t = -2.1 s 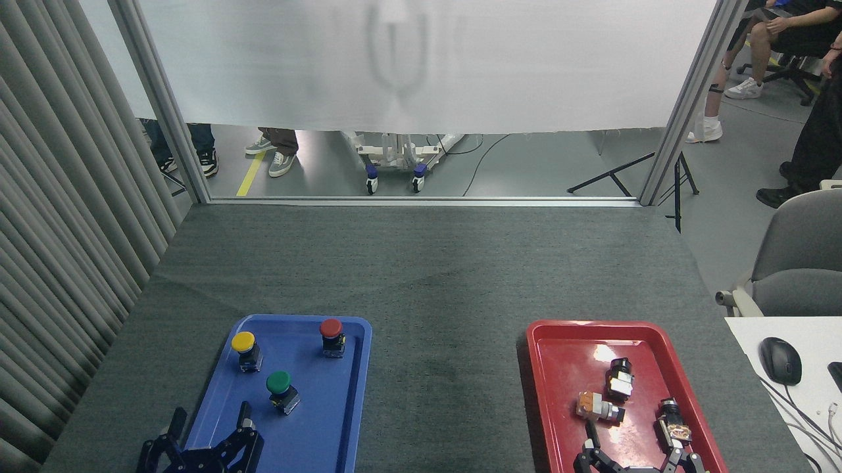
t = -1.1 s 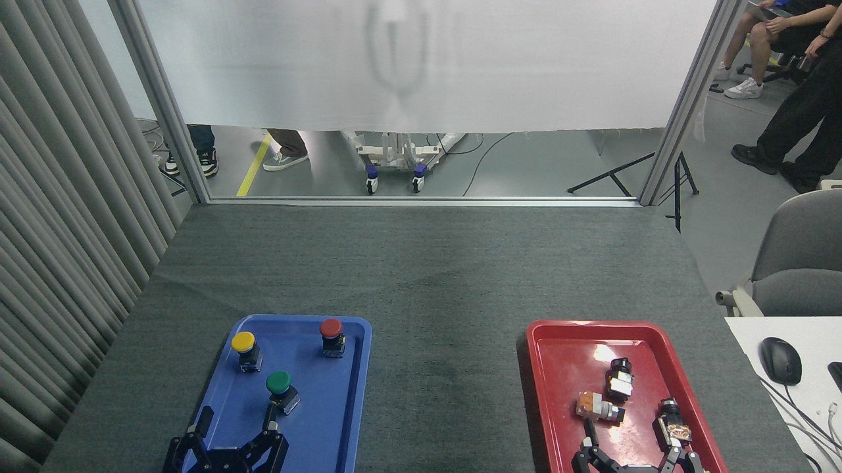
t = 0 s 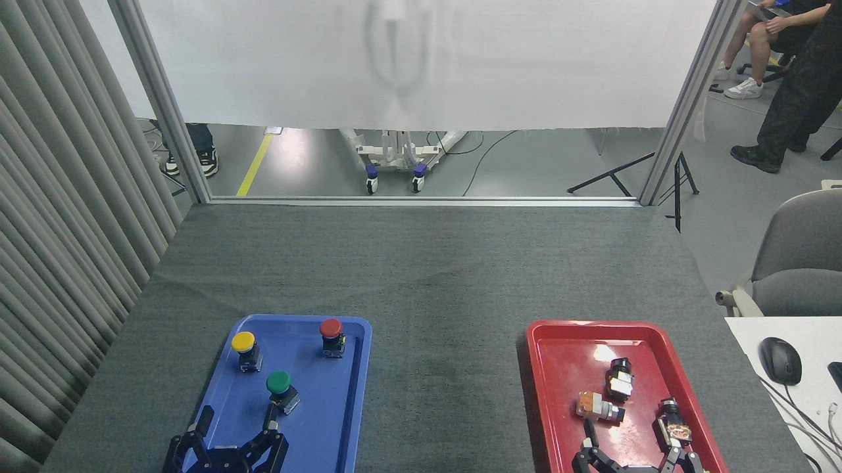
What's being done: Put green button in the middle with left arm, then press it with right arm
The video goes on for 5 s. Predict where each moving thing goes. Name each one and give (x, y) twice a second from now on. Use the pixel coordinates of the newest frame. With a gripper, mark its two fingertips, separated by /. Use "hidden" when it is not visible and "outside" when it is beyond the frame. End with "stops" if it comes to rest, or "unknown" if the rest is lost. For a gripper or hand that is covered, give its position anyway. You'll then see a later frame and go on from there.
robot's left gripper: (210, 403)/(268, 400) (208, 395)/(266, 391) (201, 386)/(261, 381) (202, 384)/(261, 379) (202, 381)/(262, 376) (214, 369)/(275, 365) (225, 361)/(284, 359) (238, 361)/(296, 363) (238, 365)/(295, 368) (248, 382)/(303, 388) (260, 383)/(310, 389)
robot's right gripper: (654, 420)/(590, 421) (656, 414)/(592, 414) (639, 378)/(580, 378) (630, 375)/(572, 377) stops

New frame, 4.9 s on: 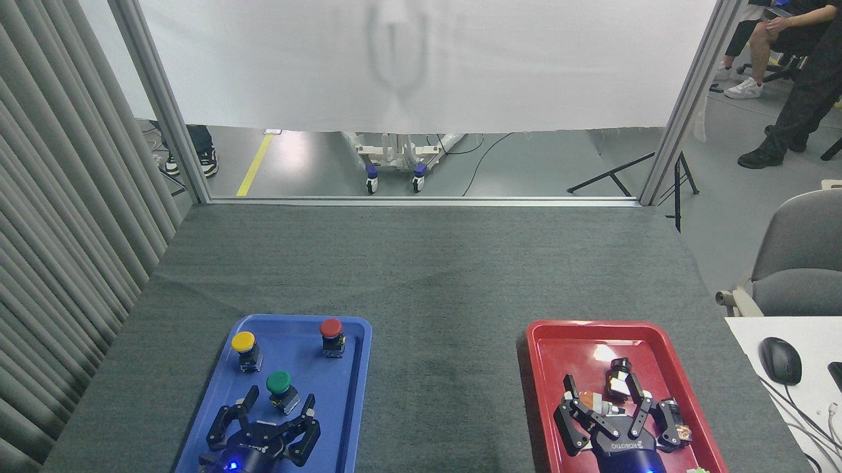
green push button: (282, 392) (282, 392) (291, 393) (357, 367) (450, 372) (447, 383) stops
robot's left gripper: (258, 384)/(309, 390) (264, 379)/(308, 384) (295, 384)/(295, 384) (382, 340)/(382, 340) (456, 363)/(456, 363) (427, 364)/(471, 390) (375, 353)/(427, 372) (225, 358)/(284, 360) (214, 363)/(271, 361) (205, 365)/(263, 364) (203, 365)/(262, 364)
robot's right gripper: (627, 376)/(570, 377) (627, 376)/(570, 377) (627, 376)/(569, 378) (626, 376)/(569, 378) (625, 374)/(567, 375) (619, 372)/(562, 374) (576, 362)/(561, 363) (495, 352)/(495, 352) (457, 360)/(457, 360) (458, 377)/(458, 377) (491, 344)/(450, 351)

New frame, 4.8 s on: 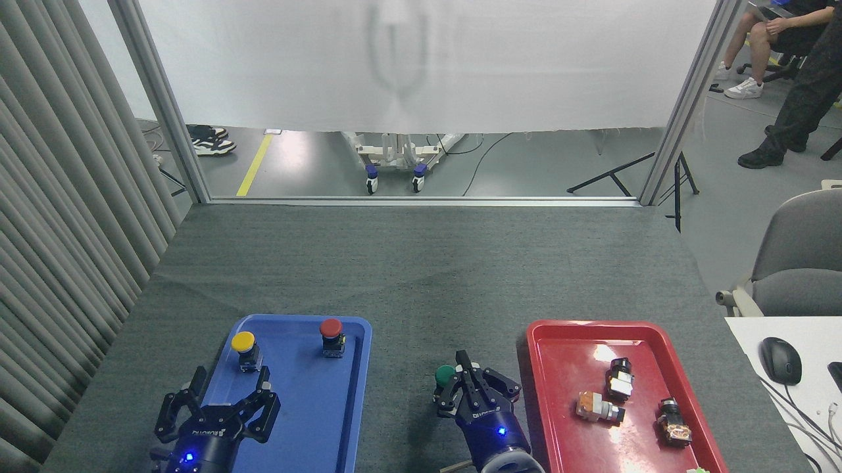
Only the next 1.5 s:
robot's right gripper: (461, 356)/(461, 356) (558, 357)/(504, 360) (629, 389)/(571, 387) (643, 387)/(584, 385)

